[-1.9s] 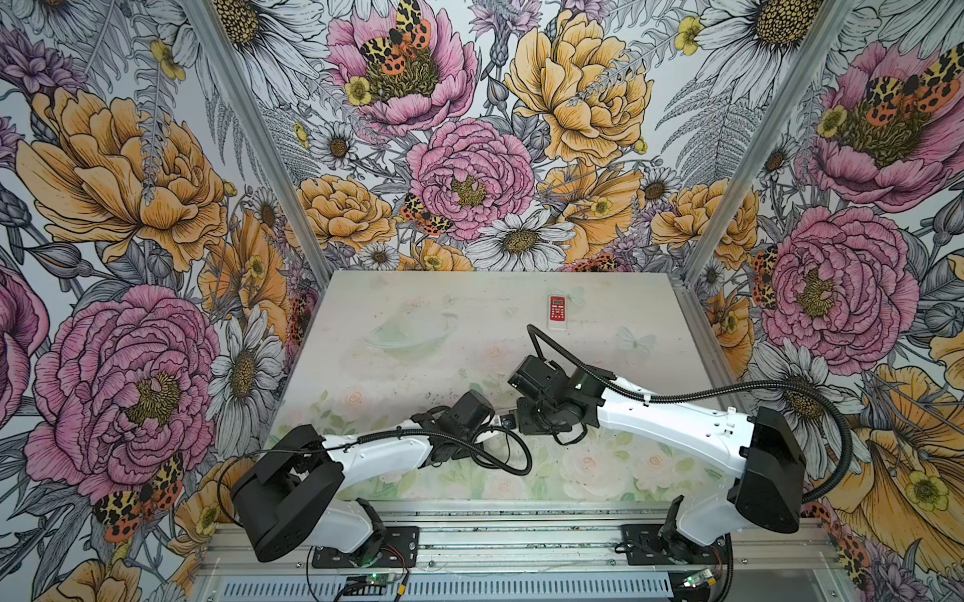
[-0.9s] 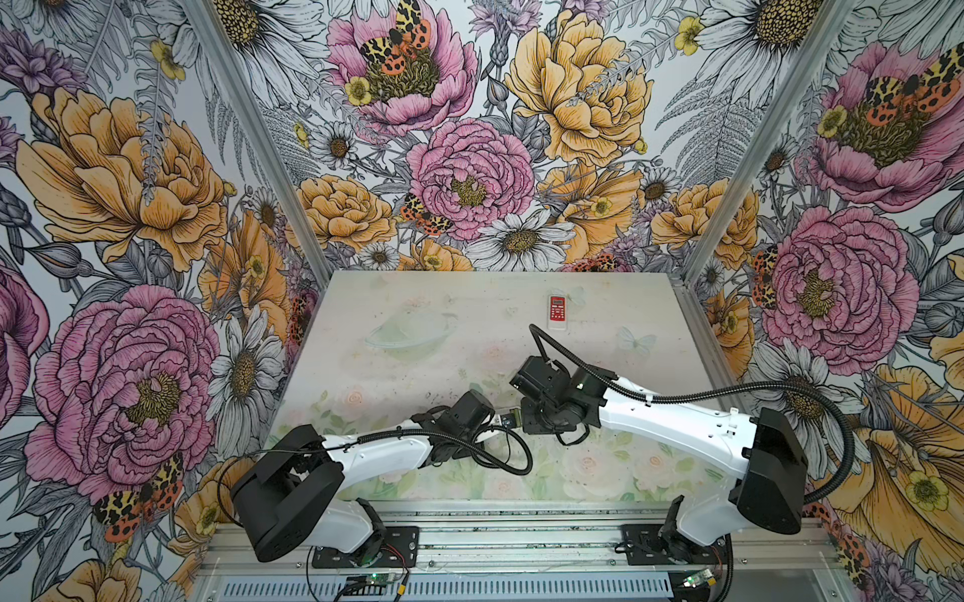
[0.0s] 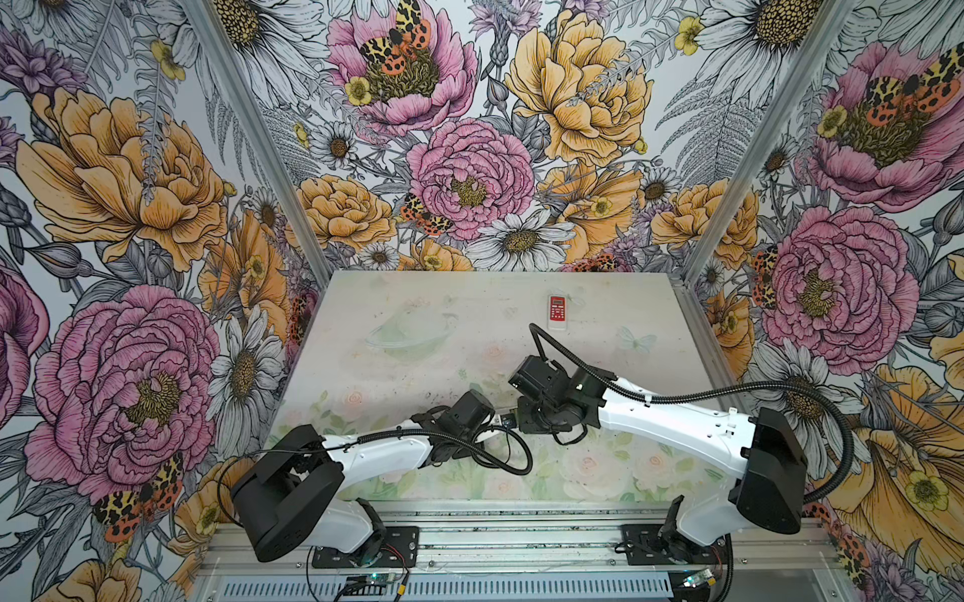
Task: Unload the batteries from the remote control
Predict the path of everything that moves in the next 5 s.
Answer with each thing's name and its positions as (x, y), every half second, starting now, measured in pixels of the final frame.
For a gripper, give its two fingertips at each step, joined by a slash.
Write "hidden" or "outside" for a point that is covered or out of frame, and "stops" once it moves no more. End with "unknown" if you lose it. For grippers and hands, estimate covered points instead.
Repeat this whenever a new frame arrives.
right gripper: (521, 414)/(521, 423) (521, 414)/(521, 423) (526, 417)/(526, 426) (526, 417)/(526, 426) (530, 422)/(529, 431) (534, 427)/(531, 435) (534, 430)/(531, 438) (530, 429)/(525, 437) (527, 427)/(523, 435) stops

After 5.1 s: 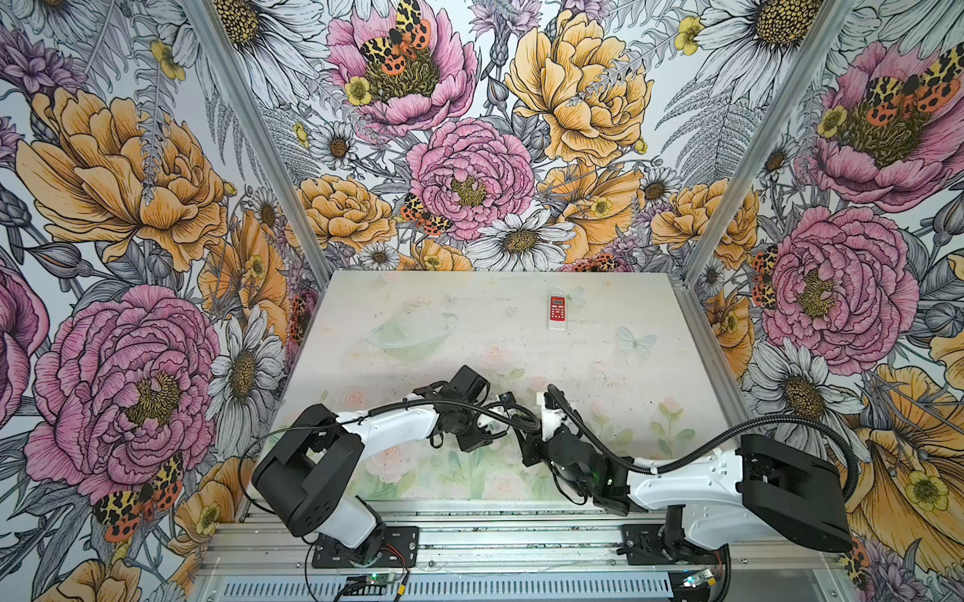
thin screwdriver: (520, 423) (542, 415) hidden hidden hidden hidden hidden hidden (538, 432) stops
right gripper: (521, 421)/(517, 429) (545, 413)/(542, 420) (549, 419)/(548, 428) (548, 418)/(548, 427) (542, 418)/(542, 427) stops

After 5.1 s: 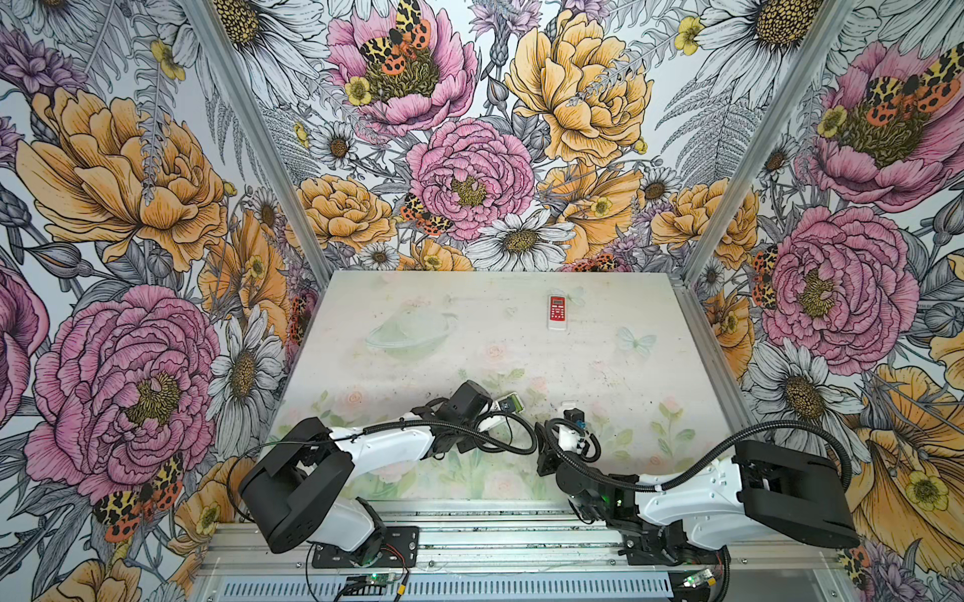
green battery: (517, 403) (521, 408) (527, 414) (528, 416) (529, 417) (529, 417) (529, 417) (530, 418) (526, 412) (523, 409) (518, 405)
thin screwdriver: (538, 426) (544, 418) (550, 412) (562, 403) (547, 409) stops
right gripper: (542, 424)/(536, 430) (548, 417)/(542, 423) (556, 411)/(548, 417) (566, 399)/(562, 408) (547, 404)/(546, 413) stops

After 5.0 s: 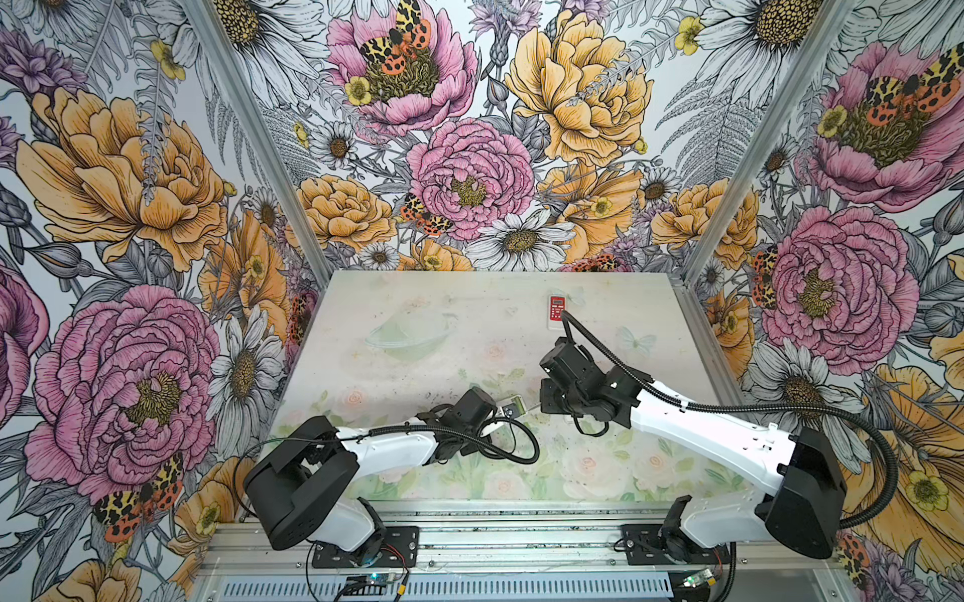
green battery: (518, 405) (520, 406) (519, 409) (529, 432) stops
thin screwdriver: (544, 403) (538, 396) (547, 391) (552, 393) (566, 391) (573, 388) (573, 389) (571, 391) (571, 392) (565, 404) (553, 415)
left gripper: (484, 417)/(493, 436) (484, 417)/(493, 436) (482, 407)/(485, 428) (501, 391)/(490, 409) (500, 378)/(492, 392) (498, 380)/(489, 396) (503, 389)/(486, 408) (509, 385)/(485, 405) (508, 386)/(484, 401) (510, 392)/(487, 398) (513, 397)/(490, 399)
right gripper: (544, 397)/(545, 406) (538, 391)/(539, 400) (547, 387)/(547, 396) (553, 389)/(553, 398) (567, 386)/(567, 395) (575, 384)/(575, 393) (575, 384)/(575, 393) (573, 386)/(573, 396) (572, 387)/(572, 396) (565, 398)/(565, 407) (553, 409)/(553, 418)

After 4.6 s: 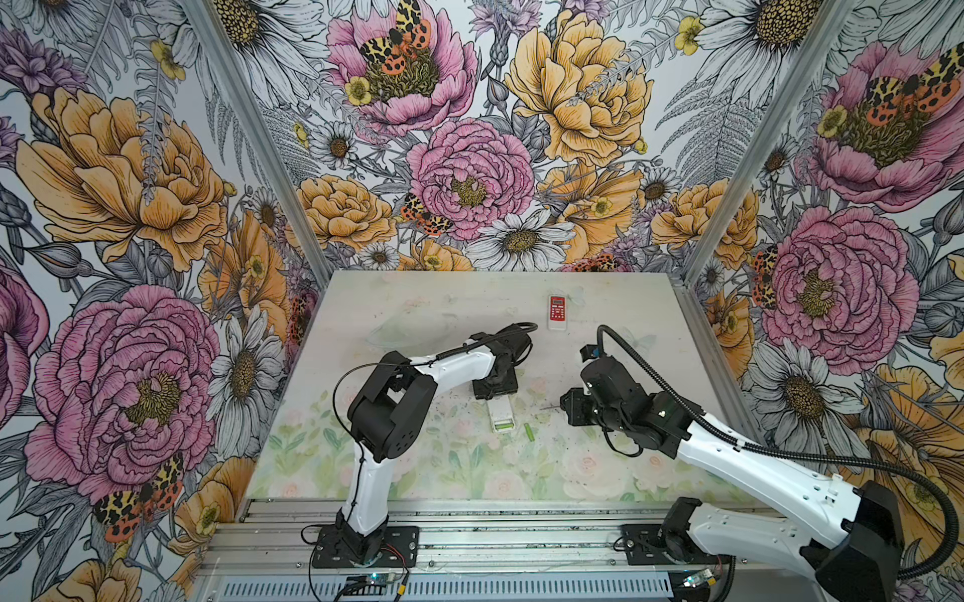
thin screwdriver: (563, 406) (551, 417) (538, 427) (530, 433) stops
right gripper: (563, 400)/(563, 409) (550, 411)/(551, 420) (537, 422)/(538, 430) (528, 429)/(530, 436) stops

